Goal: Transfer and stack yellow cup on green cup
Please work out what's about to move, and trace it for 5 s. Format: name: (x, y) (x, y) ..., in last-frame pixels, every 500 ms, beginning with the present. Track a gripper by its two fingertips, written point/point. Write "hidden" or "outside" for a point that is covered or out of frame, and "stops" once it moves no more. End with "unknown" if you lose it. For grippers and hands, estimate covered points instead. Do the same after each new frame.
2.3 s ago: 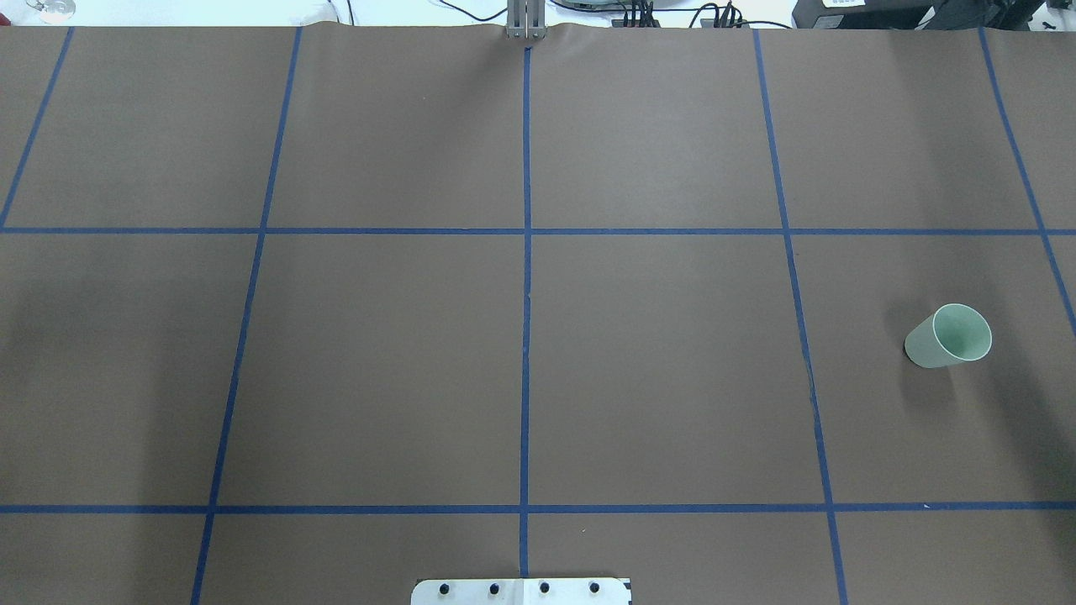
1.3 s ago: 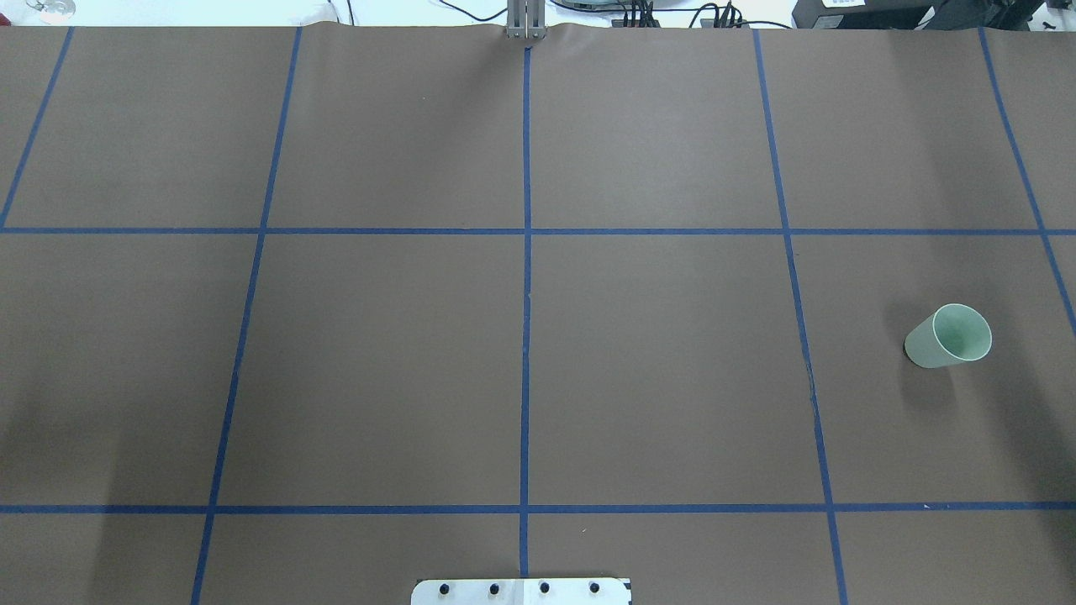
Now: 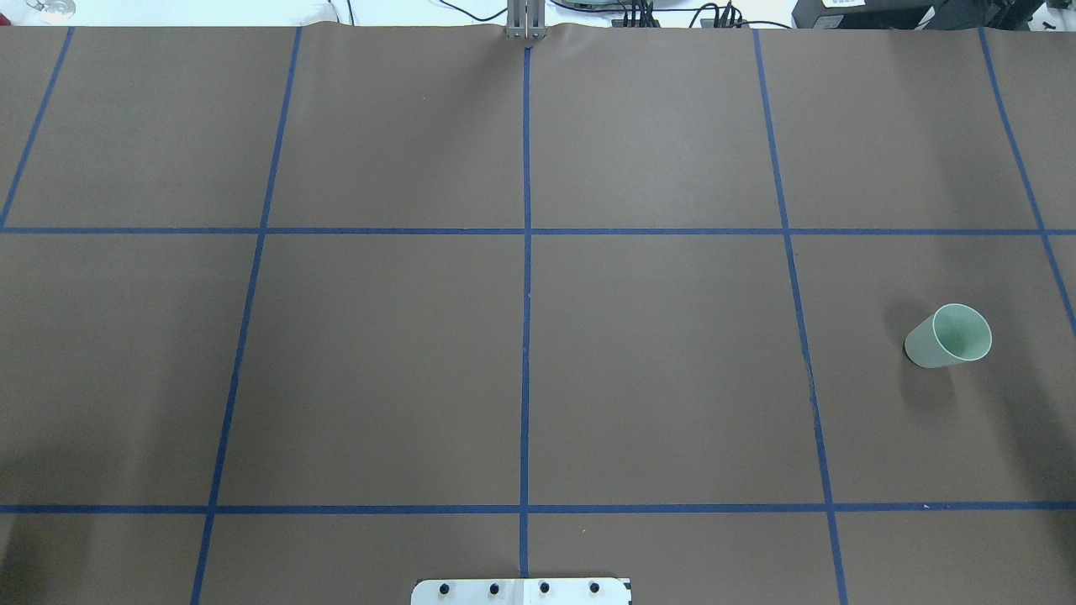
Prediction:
yellow cup: hidden hidden hidden hidden hidden hidden hidden hidden (166, 135) (298, 161) (407, 230)
robot's left gripper: outside outside outside outside outside outside outside outside/(33, 176) (189, 138)/(232, 142) (304, 156)/(342, 176) (422, 232)/(448, 267)
robot's right gripper: outside outside outside outside outside outside (1062, 226)/outside (1037, 188)/outside (999, 165)/(1060, 175) (913, 169)/(973, 189) (810, 171)/(870, 200)

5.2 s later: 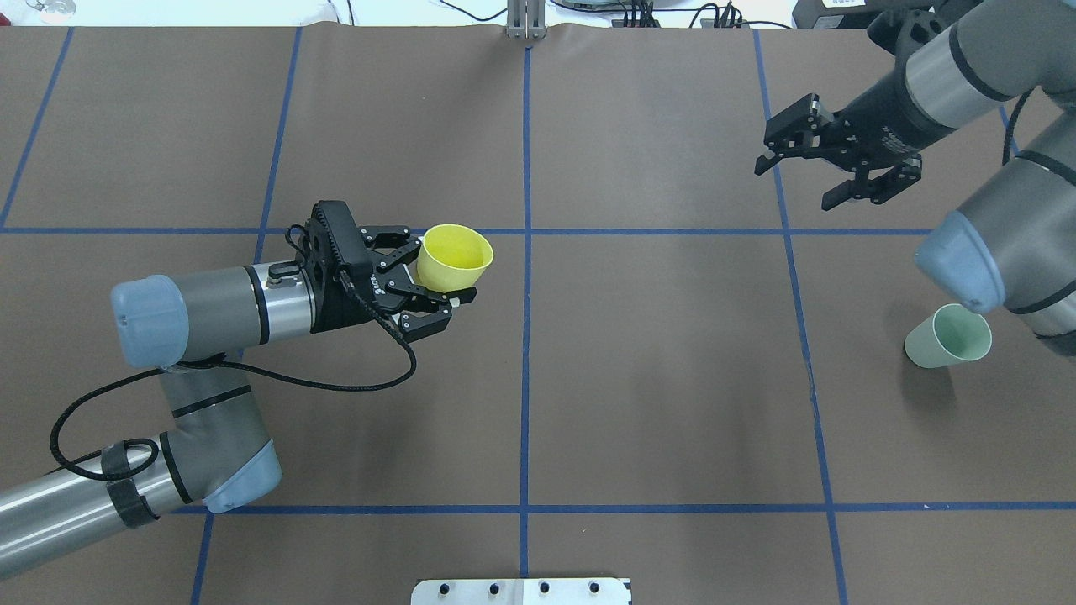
yellow cup: (452, 261) (508, 273) (564, 286) (578, 298) (593, 311) (599, 316) (601, 318) (604, 321) (616, 330) (624, 334) (648, 324)
robot's left gripper: (456, 251)/(477, 293) (505, 288)/(526, 332) (570, 280)/(594, 326) (581, 285)/(601, 333) (597, 297)/(615, 348) (603, 304)/(621, 355) (605, 304)/(623, 356) (609, 308)/(627, 360) (621, 315)/(640, 368) (630, 320)/(649, 374) (634, 303)/(660, 376)
robot's right gripper: (758, 171)/(819, 203) (698, 179)/(760, 215) (669, 190)/(732, 228) (636, 229)/(702, 263) (618, 262)/(686, 293) (615, 296)/(676, 321) (620, 320)/(676, 336) (620, 326)/(669, 339) (628, 329)/(661, 338) (642, 337)/(653, 340) (677, 333)/(679, 334)

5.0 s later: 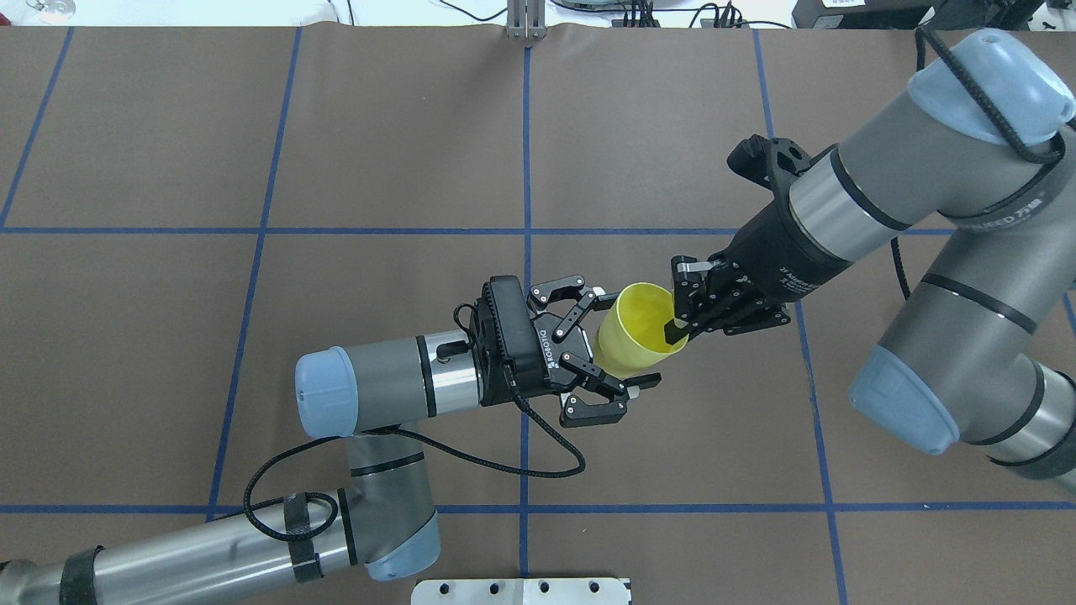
yellow cup: (641, 328) (757, 291) (889, 256) (954, 281) (998, 301) (996, 307) (993, 308) (990, 311) (981, 316) (959, 332) (958, 333)
robot's left gripper: (636, 305)/(661, 374) (634, 293)/(663, 369) (611, 264)/(647, 332) (579, 247)/(618, 308) (576, 249)/(615, 309) (575, 249)/(615, 308) (575, 248)/(616, 307) (577, 246)/(618, 305) (575, 244)/(617, 302) (567, 247)/(609, 303) (473, 202)/(517, 241)
robot's right gripper: (671, 336)/(674, 337) (758, 280)/(761, 281) (915, 270)/(918, 271) (1015, 300)/(1018, 301) (1031, 312)/(1035, 313) (1026, 318)/(1029, 319) (1023, 318)/(1026, 319) (1021, 320)/(1024, 322) (1014, 318)/(1029, 325) (993, 302)/(1056, 328) (975, 267)/(1044, 293)

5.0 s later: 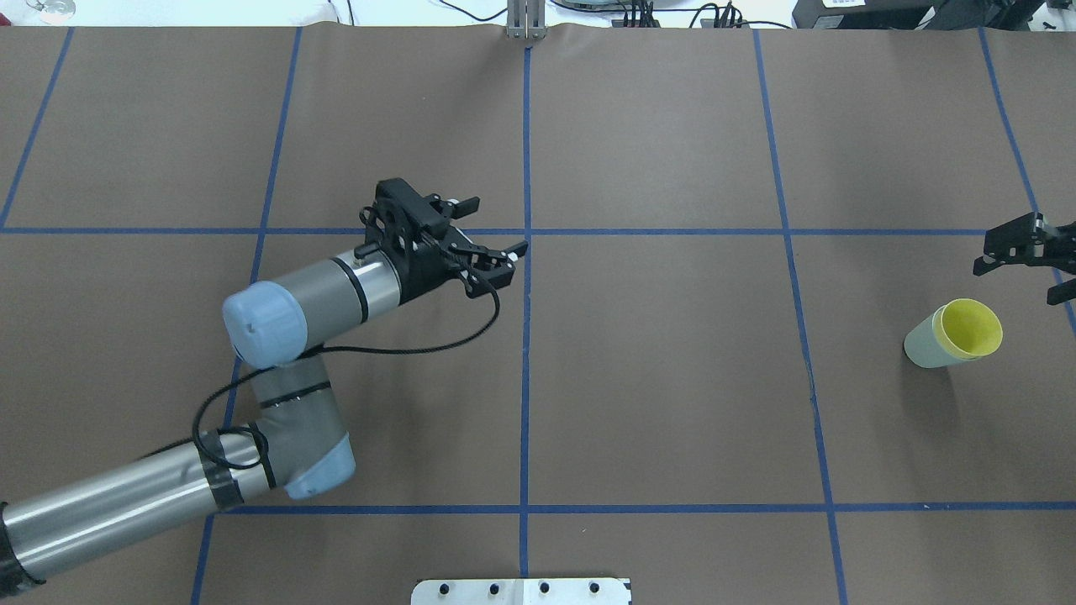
robot's left gripper: (483, 207)/(527, 248) (367, 173)/(410, 195) (162, 159)/(202, 168) outside/(41, 203) outside outside outside outside outside outside outside
robot's right gripper: (977, 271)/(1046, 297) (967, 244)/(1036, 268) (963, 233)/(1032, 257) (989, 228)/(1061, 248) (1014, 247)/outside (1019, 257)/outside (1035, 260)/outside outside outside outside outside

